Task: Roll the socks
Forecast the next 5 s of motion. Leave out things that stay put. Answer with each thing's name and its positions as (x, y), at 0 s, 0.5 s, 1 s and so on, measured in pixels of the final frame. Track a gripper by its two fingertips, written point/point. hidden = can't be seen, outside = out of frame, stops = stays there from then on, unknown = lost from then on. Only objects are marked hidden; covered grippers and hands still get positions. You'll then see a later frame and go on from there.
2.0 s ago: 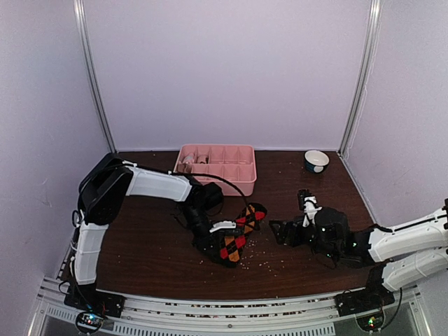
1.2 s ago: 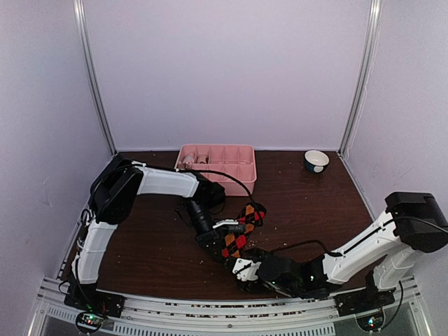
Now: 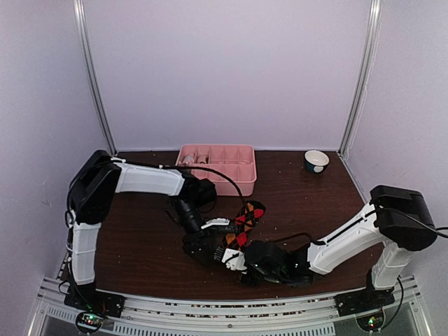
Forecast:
left gripper: (207, 265)/(214, 260) (201, 261)/(206, 257) (210, 269)/(214, 264) (214, 271)/(220, 265) (216, 266)/(224, 260) (218, 263)/(227, 256) (221, 260)/(227, 255) (221, 259)/(225, 256) stops
right gripper: (233, 272)/(227, 258) (232, 262)/(234, 258) (230, 262)/(232, 258) (230, 262)/(232, 258) (230, 261)/(232, 257) (230, 261)/(232, 257) (238, 260)/(239, 255) (260, 256)/(256, 243) (263, 261)/(256, 245) (248, 272)/(243, 266) (254, 272)/(249, 265)

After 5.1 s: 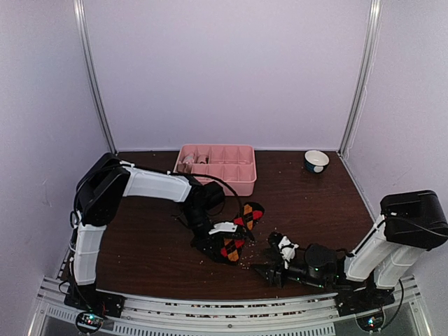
left gripper: (218, 260)/(223, 257) (217, 262)/(222, 259) (217, 265)/(222, 260) (217, 265)/(222, 260) (204, 250)/(210, 247) (183, 225)/(189, 223) (184, 226)/(190, 225) (203, 253)/(208, 251) (214, 263)/(218, 260) (223, 258)/(227, 255) (222, 257)/(226, 253)
right gripper: (255, 272)/(251, 265) (243, 274)/(241, 264) (231, 277)/(230, 264) (232, 274)/(229, 263) (234, 272)/(232, 264) (236, 271)/(237, 266) (234, 266)/(235, 261) (230, 262)/(232, 258) stops

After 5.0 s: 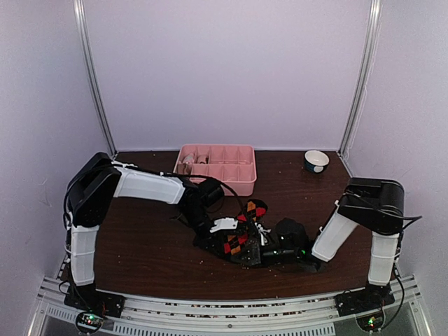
left gripper: (222, 257)/(226, 253) (223, 256)/(227, 252) (221, 256)/(226, 253) (220, 257)/(225, 254) (218, 258)/(223, 255) (214, 261)/(219, 257) (209, 263)/(215, 259) (199, 254)/(204, 251) (192, 254)/(200, 249) (205, 265)/(214, 259) (210, 267)/(219, 260)
right gripper: (230, 260)/(232, 256) (234, 264)/(235, 260) (236, 265)/(236, 259) (239, 266)/(237, 259) (239, 266)/(236, 259) (235, 266)/(234, 259) stops

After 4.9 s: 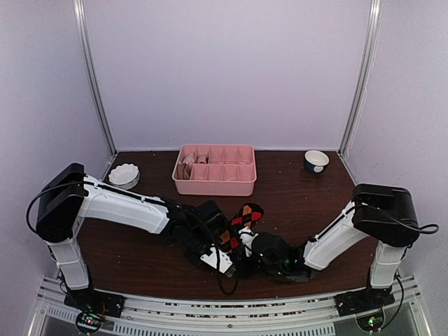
left gripper: (210, 267)/(218, 260) (212, 266)/(220, 259) (213, 263)/(221, 258) (218, 261)/(223, 257) (216, 262)/(221, 258) (213, 263)/(219, 259) stops
right gripper: (232, 265)/(232, 259) (232, 264)/(233, 259) (235, 264)/(236, 258) (247, 265)/(246, 256) (241, 276)/(240, 265) (235, 289)/(233, 274) (231, 285)/(228, 270) (228, 278)/(224, 264) (228, 273)/(226, 263) (230, 271)/(230, 261) (238, 278)/(241, 258)

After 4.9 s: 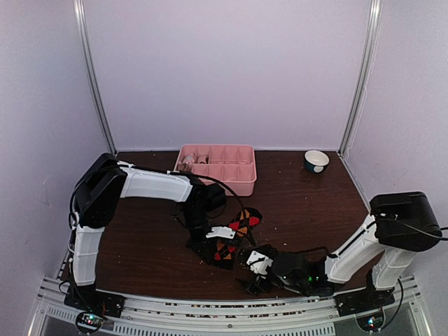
left gripper: (210, 264)/(216, 260) (209, 262)/(215, 258) (209, 261)/(215, 258) (209, 261)/(215, 258) (209, 261)/(215, 258) (209, 261)/(215, 258) (209, 260)/(214, 257) (203, 254)/(208, 251) (206, 254)/(211, 251) (214, 265)/(220, 262) (216, 265)/(221, 261)
right gripper: (235, 279)/(239, 257) (255, 272)/(250, 264) (227, 275)/(224, 260) (225, 272)/(221, 260) (226, 269)/(223, 260) (226, 268)/(224, 260) (225, 265)/(226, 260) stops

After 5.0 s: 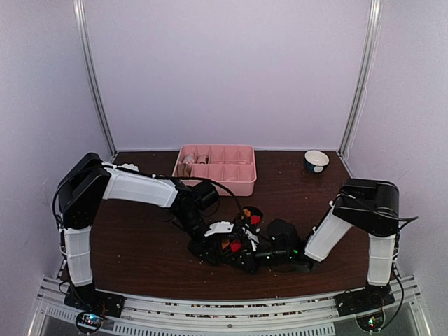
left gripper: (216, 265)/(221, 261) (216, 260)/(221, 257) (216, 260)/(221, 256) (216, 259)/(221, 256) (212, 256)/(217, 253) (212, 257)/(217, 253) (214, 258)/(220, 255) (214, 260)/(220, 257) (211, 257)/(217, 254) (203, 249)/(208, 246) (216, 260)/(221, 256)
right gripper: (224, 263)/(226, 259) (224, 262)/(226, 258) (224, 261)/(226, 257) (224, 261)/(226, 257) (250, 265)/(247, 256) (277, 270)/(271, 253) (250, 281)/(248, 267) (226, 273)/(223, 261) (225, 267)/(224, 258) (226, 263)/(228, 258) (227, 262)/(230, 258)

